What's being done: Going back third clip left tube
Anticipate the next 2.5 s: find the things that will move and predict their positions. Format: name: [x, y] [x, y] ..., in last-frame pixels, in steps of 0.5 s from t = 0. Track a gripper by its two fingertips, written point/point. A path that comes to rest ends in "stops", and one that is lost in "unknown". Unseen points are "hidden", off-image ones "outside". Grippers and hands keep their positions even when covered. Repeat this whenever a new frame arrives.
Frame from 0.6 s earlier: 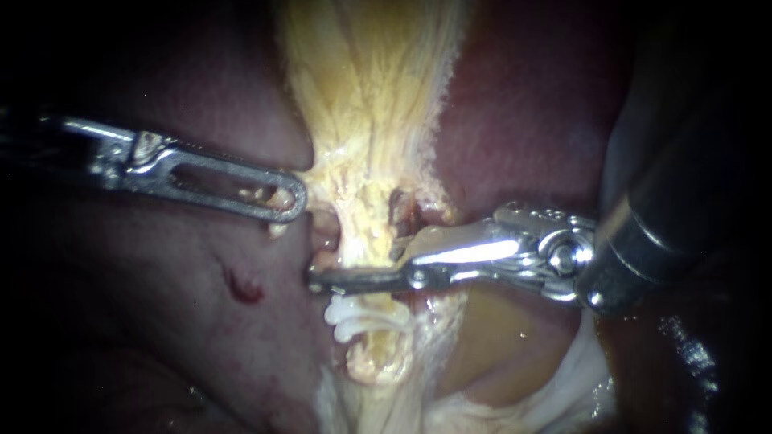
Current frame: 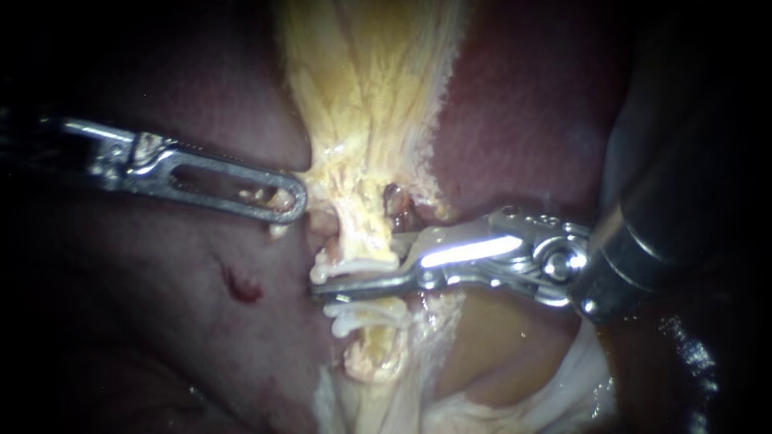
left gripper: [304, 197]/[300, 207] [304, 198]/[300, 209] [303, 198]/[299, 209] [304, 199]/[301, 210] [325, 203]/[321, 213] [358, 207]/[353, 217]
right gripper: [311, 294]/[326, 251] [312, 301]/[335, 239] [391, 291]/[398, 223] [456, 283]/[451, 209] [466, 285]/[462, 206] [467, 286]/[463, 207]

